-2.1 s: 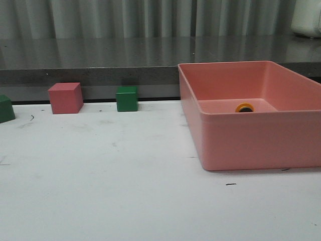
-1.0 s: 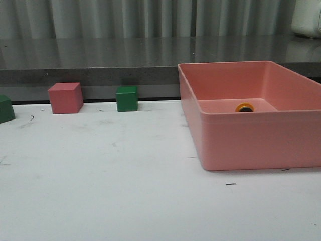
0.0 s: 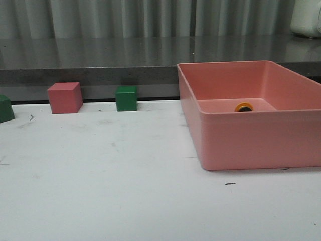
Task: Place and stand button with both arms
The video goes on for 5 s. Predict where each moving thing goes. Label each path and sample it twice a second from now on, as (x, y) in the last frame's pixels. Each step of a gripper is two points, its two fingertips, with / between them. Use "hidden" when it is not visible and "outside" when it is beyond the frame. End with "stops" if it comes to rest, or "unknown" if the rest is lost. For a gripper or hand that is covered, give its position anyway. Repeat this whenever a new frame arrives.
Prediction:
yellow-capped push button: (248, 119) (248, 119) (248, 119) (248, 119) (248, 119) (248, 119) (247, 117) (226, 71) (204, 26) (142, 51) (120, 100)
robot's right gripper: outside outside outside (307, 10)/outside (234, 67)/(270, 73) (224, 114)/(257, 120) (228, 125)/(253, 129) (231, 97)/(250, 100) (192, 31)/(213, 35) (52, 83)/(81, 87) (74, 145)/(99, 145)

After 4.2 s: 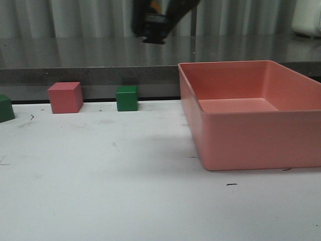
yellow-capped push button: (154, 23) (133, 72) (111, 121) (96, 155) stops
robot's right gripper: (132, 33)/(156, 38) (46, 121)/(74, 123) (80, 160)/(104, 159) (79, 169)/(109, 167) (62, 90)/(97, 92) (69, 37)/(69, 37) outside outside outside outside outside

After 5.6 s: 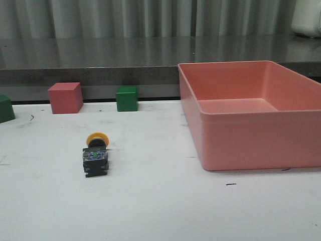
yellow-capped push button: (96, 155) (96, 155) (96, 155) (96, 155) (96, 155) (94, 150) (81, 116) (70, 88) (68, 83) (77, 101) (86, 120)
robot's left gripper: outside outside/(20, 41) (53, 82)/(94, 79) (69, 124)/(110, 120) (77, 161)/(117, 157) (89, 159)/(108, 157) (85, 142)/(102, 141) (68, 82)/(84, 81) (72, 75)/(87, 76) (85, 86)/(99, 89) (94, 122)/(108, 126)

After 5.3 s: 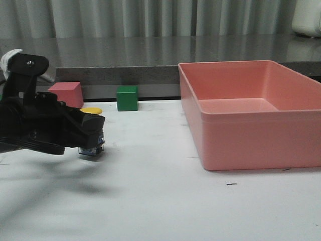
robot's left gripper: (94, 128)/(107, 132) (95, 132)/(108, 136) (91, 133)/(112, 140) (86, 90)/(110, 98) (36, 25)/(56, 30) outside outside outside outside outside outside

